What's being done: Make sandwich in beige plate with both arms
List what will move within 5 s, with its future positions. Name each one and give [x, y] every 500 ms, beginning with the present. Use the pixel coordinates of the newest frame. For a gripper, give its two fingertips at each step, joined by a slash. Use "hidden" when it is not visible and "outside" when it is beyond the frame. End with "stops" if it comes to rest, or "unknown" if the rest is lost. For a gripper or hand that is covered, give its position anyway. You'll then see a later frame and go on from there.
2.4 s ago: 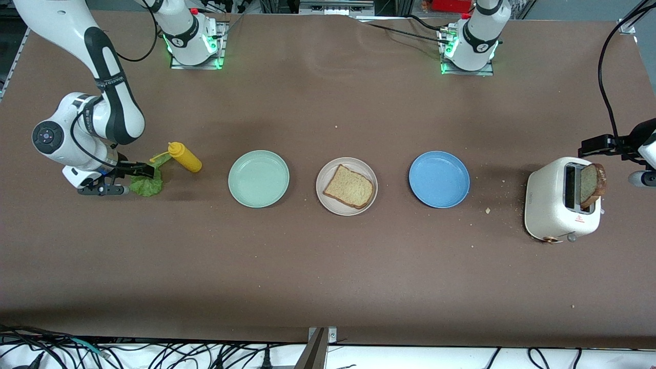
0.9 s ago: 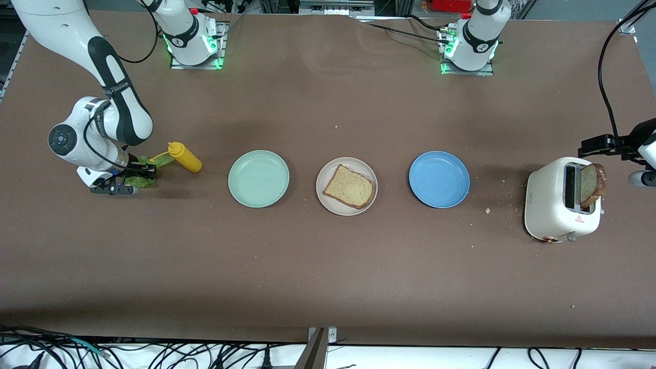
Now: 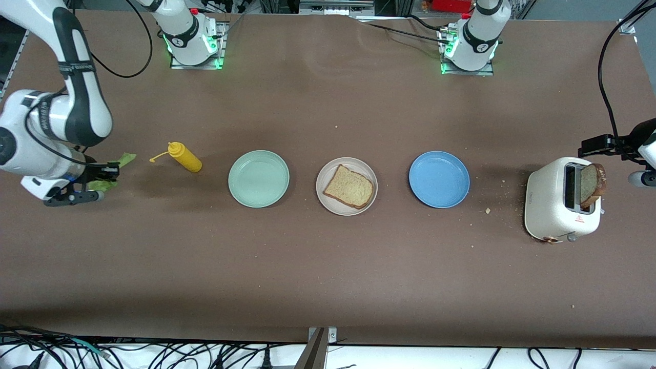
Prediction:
green lettuce leaf: [107, 175] [100, 158] [184, 147] [242, 159] [299, 171] [344, 181] stops
robot's left gripper: [581, 153]/[621, 155] [581, 153]/[621, 155] [581, 153]/[621, 155] [581, 153]/[621, 155] [581, 153]/[621, 155] [581, 153]/[621, 155] [581, 153]/[621, 155] [581, 153]/[621, 155] [581, 153]/[621, 155] [593, 151]/[633, 153] [605, 159]/[644, 162]
robot's right gripper: [111, 178]/[113, 178] [98, 164]/[100, 163] [186, 154]/[188, 155] [270, 172]/[271, 173] [326, 187]/[326, 189] [334, 186]/[334, 187] [343, 186]/[343, 188] [342, 183]/[345, 192] [339, 175]/[345, 200] [301, 174]/[312, 201] [196, 158]/[220, 178]

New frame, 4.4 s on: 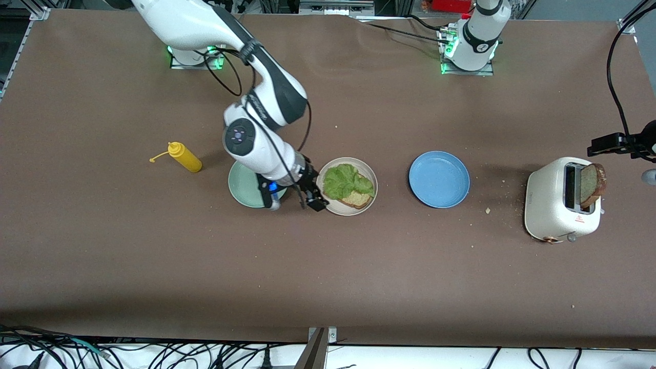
brown-crusted bread slice: [590, 186] [590, 186] [590, 186] [591, 186] [592, 186] [605, 179] [583, 169] [489, 166] [409, 166] [370, 173] [353, 171]
robot's left gripper: [590, 152]/[630, 154] [601, 156]/[641, 158] [601, 175]/[638, 178] [583, 185]/[617, 189] [586, 181]/[598, 185] [618, 173]/[621, 174] [605, 159]/[607, 161] [497, 162]/[498, 163] [417, 167]/[418, 168] [376, 172]/[377, 173] [356, 169]/[357, 170]
robot's right gripper: [316, 176]/[326, 203] [225, 162]/[246, 186] [107, 150]/[142, 158] [78, 165]/[115, 162] [69, 160]/[107, 158] [69, 160]/[107, 158] [62, 159]/[101, 158] stops

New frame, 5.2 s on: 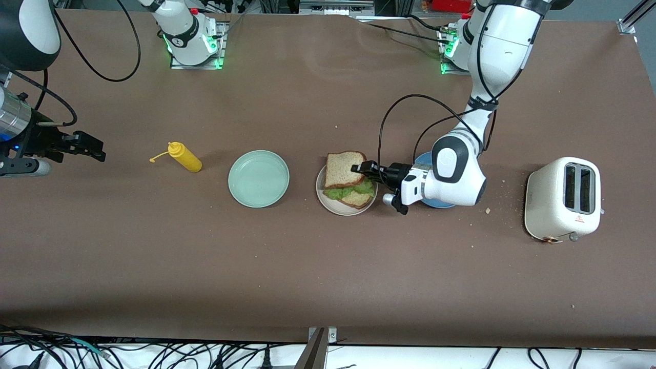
robot's left gripper: [351, 168]/[352, 169] [351, 168]/[357, 173] [370, 181]/[384, 192] [425, 199]/[444, 208] [487, 202]/[512, 211] [527, 192]/[557, 201] [556, 184]/[592, 191] [554, 162]/[594, 167] [560, 115]/[601, 122] [559, 101]/[603, 107] [562, 101]/[607, 107]

